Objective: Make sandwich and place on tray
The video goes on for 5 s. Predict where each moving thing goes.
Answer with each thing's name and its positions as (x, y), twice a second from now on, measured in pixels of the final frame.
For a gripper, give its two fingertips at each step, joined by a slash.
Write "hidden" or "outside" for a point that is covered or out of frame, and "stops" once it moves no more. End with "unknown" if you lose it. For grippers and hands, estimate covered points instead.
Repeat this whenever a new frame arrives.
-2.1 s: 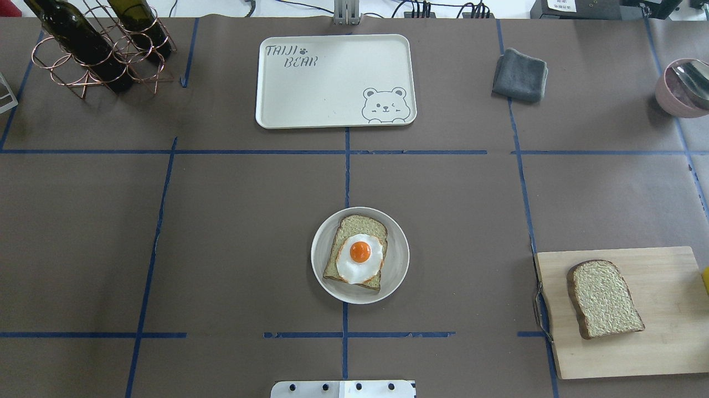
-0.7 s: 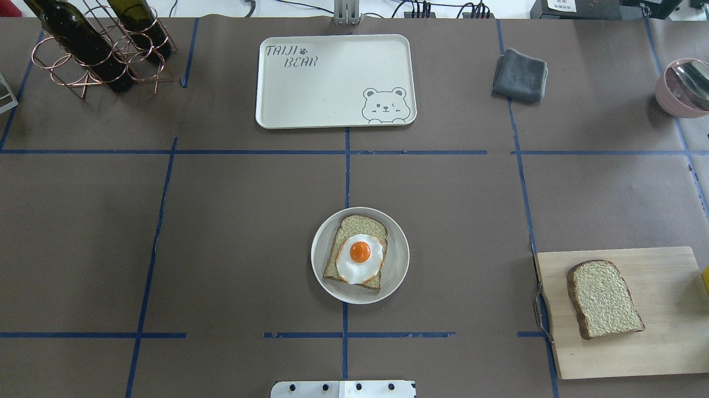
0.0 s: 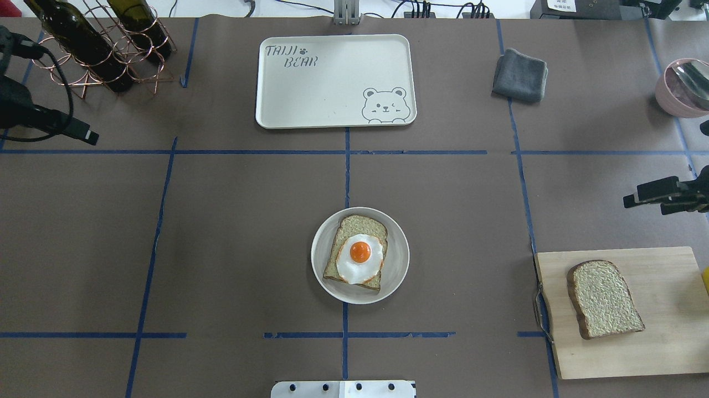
plain bread slice: (605, 300) (605, 300) (605, 300) (605, 300) (605, 300) (604, 300) (602, 299) (601, 295) (578, 277) (512, 232) (434, 203)
robot's left gripper: (58, 131)/(95, 141) (138, 170)/(175, 172) (152, 175)/(188, 177) (153, 176)/(189, 178) (152, 176)/(188, 178) (152, 176)/(188, 178) (152, 176)/(188, 178) (152, 176)/(189, 177) (152, 176)/(188, 178) (154, 175)/(191, 176) (158, 172)/(195, 174)
robot's right gripper: (625, 205)/(660, 211) (614, 261)/(651, 262) (610, 280)/(646, 279) (606, 286)/(642, 285) (611, 290)/(641, 290) (615, 294)/(631, 293) (625, 295)/(626, 295) (621, 296)/(622, 296) (617, 278)/(617, 278) (543, 229)/(544, 229) (451, 192)/(452, 192)

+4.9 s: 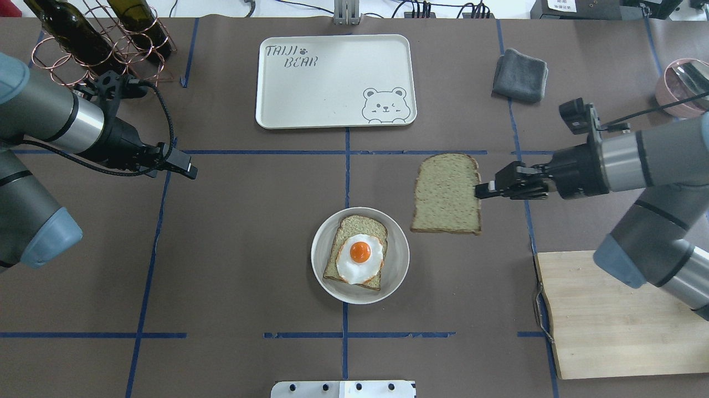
plain bread slice: (446, 195) (403, 223) (360, 250) (356, 253) (357, 253) (357, 253) (357, 253) (357, 253) (358, 255) (355, 236) (348, 195)
round white plate: (360, 255) (360, 255) (360, 255) (360, 255) (360, 255) (360, 255) (360, 255) (360, 256) (361, 256) (357, 238) (349, 200)
bread slice with fried egg: (357, 253) (357, 253) (357, 253) (357, 253) (357, 253) (357, 253) (357, 253) (357, 253) (358, 255) (355, 237) (347, 198)
robot's left gripper: (158, 173)/(194, 174) (160, 171)/(196, 173) (161, 171)/(197, 173) (165, 170)/(201, 172) (210, 182)/(247, 183) (272, 220)/(301, 220) (297, 241)/(318, 242) (308, 249)/(324, 250) (315, 251)/(320, 251) (317, 244)/(318, 244) (302, 207)/(304, 207)
robot's right gripper: (479, 195)/(480, 195) (401, 219)/(401, 219) (382, 251)/(383, 251) (381, 253)/(383, 254) (388, 220)/(412, 229) (433, 171)/(461, 188) (470, 140)/(497, 161) (478, 133)/(505, 155) (480, 131)/(507, 153) (491, 127)/(517, 150) (514, 122)/(540, 147)

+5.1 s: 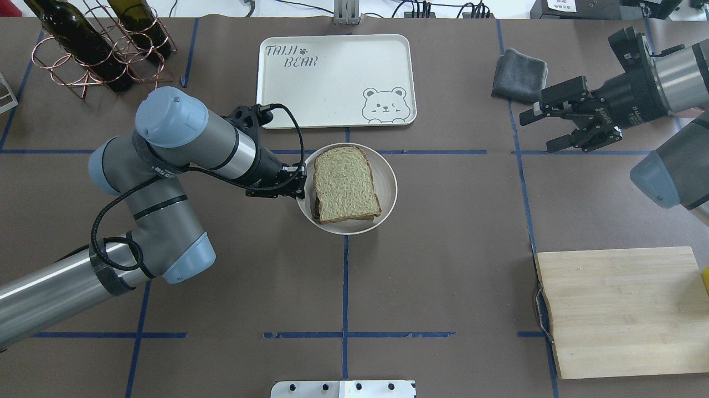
plain bread slice: (346, 184) (351, 131) (350, 108) (349, 87) (328, 69) (326, 64) (330, 65) stops
round white plate: (347, 189) (351, 138) (349, 116) (348, 95) (329, 74) (328, 70) (331, 72) stops
bread slice with fried egg: (345, 187) (350, 138) (349, 116) (347, 95) (328, 76) (327, 72) (330, 74) stops
robot's left gripper: (301, 195)/(303, 194) (309, 157)/(311, 156) (314, 143)/(315, 141) (315, 122)/(316, 121) (300, 105)/(301, 104) (301, 101)/(302, 100) (307, 102)/(310, 96) (298, 103)/(312, 84) (268, 109)/(290, 87) (201, 116)/(240, 99) (103, 96)/(149, 97)
robot's right gripper: (521, 122)/(546, 147) (541, 117)/(565, 141) (568, 99)/(594, 113) (601, 102)/(633, 105) (638, 102)/(674, 101) (666, 101)/(704, 99) (676, 100)/outside (678, 100)/outside (694, 117)/outside outside outside

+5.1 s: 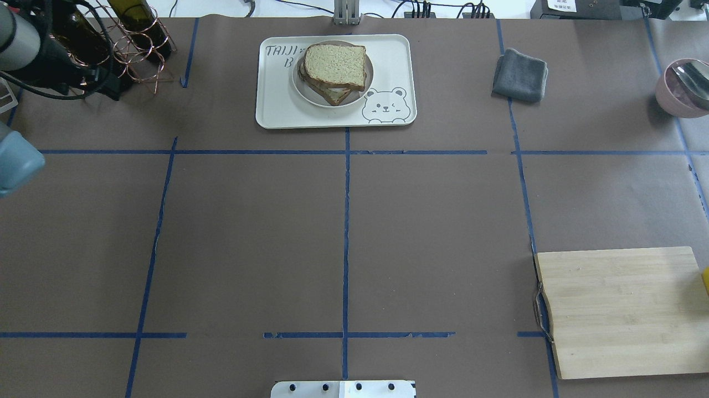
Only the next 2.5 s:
robot's left gripper: (67, 90)/(115, 96) outside outside outside stops

